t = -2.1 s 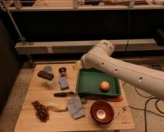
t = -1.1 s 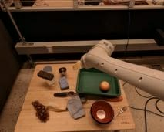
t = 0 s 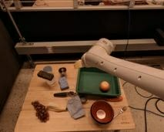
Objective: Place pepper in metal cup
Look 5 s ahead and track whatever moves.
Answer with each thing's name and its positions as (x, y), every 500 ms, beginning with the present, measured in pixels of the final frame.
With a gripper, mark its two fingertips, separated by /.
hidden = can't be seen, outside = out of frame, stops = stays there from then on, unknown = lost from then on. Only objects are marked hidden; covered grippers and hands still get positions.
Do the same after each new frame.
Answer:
robot's right gripper: (93, 60)/(75, 66) (110, 54)/(89, 57) (133, 67)/(109, 64) (157, 94)/(132, 80) (159, 97)/(135, 82) (151, 100)/(131, 82) (145, 107)/(134, 88) (142, 108)/(134, 88) (138, 109)/(133, 90) (129, 105)/(124, 87) (126, 103)/(121, 85)

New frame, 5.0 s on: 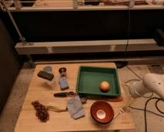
red chili pepper: (115, 99) (115, 99) (115, 99) (115, 99) (115, 99) (115, 99) (115, 100) (115, 100) (115, 101) (117, 97) (119, 88)
green plastic tray: (98, 82) (98, 82) (98, 82) (98, 82) (98, 82) (98, 82) (98, 82) (98, 82) (98, 82) (98, 81) (99, 78)
round peach: (105, 86) (105, 86) (105, 86) (105, 86) (105, 86) (105, 86) (104, 87) (104, 87) (104, 86) (104, 85) (105, 82)
robot's right gripper: (126, 103)/(121, 85) (126, 102)/(121, 85) (126, 105)/(122, 88) (125, 108)/(122, 90) (124, 107)/(121, 90) (122, 107)/(119, 90) (120, 105)/(118, 93) (121, 105)/(119, 93) (120, 102)/(120, 97) (122, 96)/(121, 92) (126, 85)/(125, 81)

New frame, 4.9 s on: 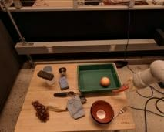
red chili pepper: (121, 89) (110, 81) (98, 73) (85, 68) (81, 67) (78, 65) (72, 61) (70, 62) (68, 63) (67, 65) (66, 64)
robot's right gripper: (125, 88)/(124, 84) (124, 75)/(122, 71) (107, 69)/(104, 65) (88, 64)/(85, 61) (85, 64)/(82, 61) (84, 62)/(81, 59) (76, 58)/(73, 55) (74, 58)/(71, 55) (72, 60)/(69, 57) (70, 61)/(67, 58) (69, 61)/(66, 59)

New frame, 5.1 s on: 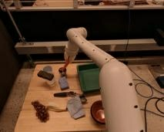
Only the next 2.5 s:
robot's right gripper: (68, 61)/(66, 59) (68, 62)/(66, 60) (68, 63)/(65, 61) (67, 63)/(65, 61) (68, 64)/(64, 61) (71, 66)/(60, 58)

